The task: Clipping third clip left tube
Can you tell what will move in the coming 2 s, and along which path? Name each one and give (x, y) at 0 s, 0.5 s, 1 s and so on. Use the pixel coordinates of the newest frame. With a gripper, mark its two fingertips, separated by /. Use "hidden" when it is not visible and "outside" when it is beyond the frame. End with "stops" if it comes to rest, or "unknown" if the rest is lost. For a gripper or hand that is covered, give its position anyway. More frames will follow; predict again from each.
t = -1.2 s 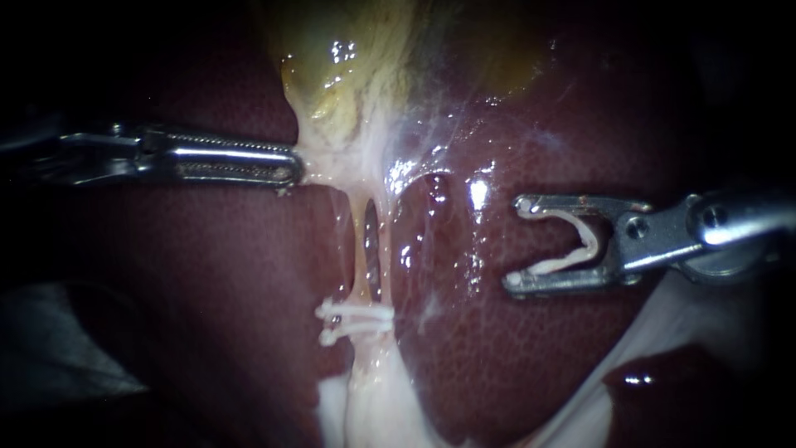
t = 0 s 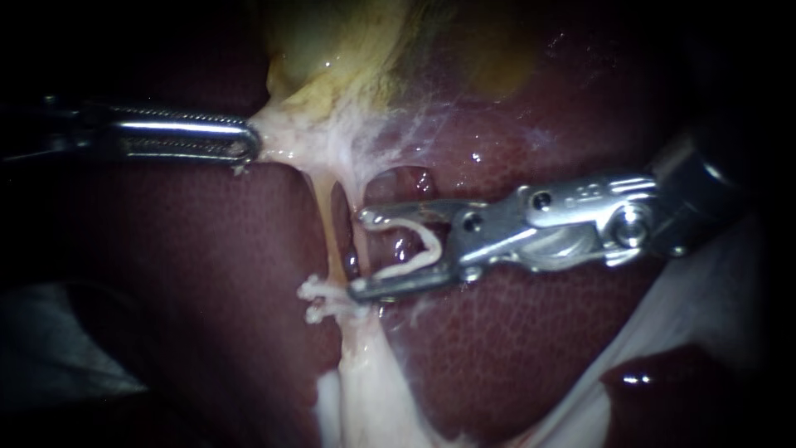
white surgical clip: (404, 250) (371, 259) (346, 249) (333, 238) (323, 229)
right gripper: (361, 217)/(351, 291) (336, 231)/(323, 297) (305, 224)/(300, 287) (291, 224)/(288, 265) (280, 224)/(279, 246)

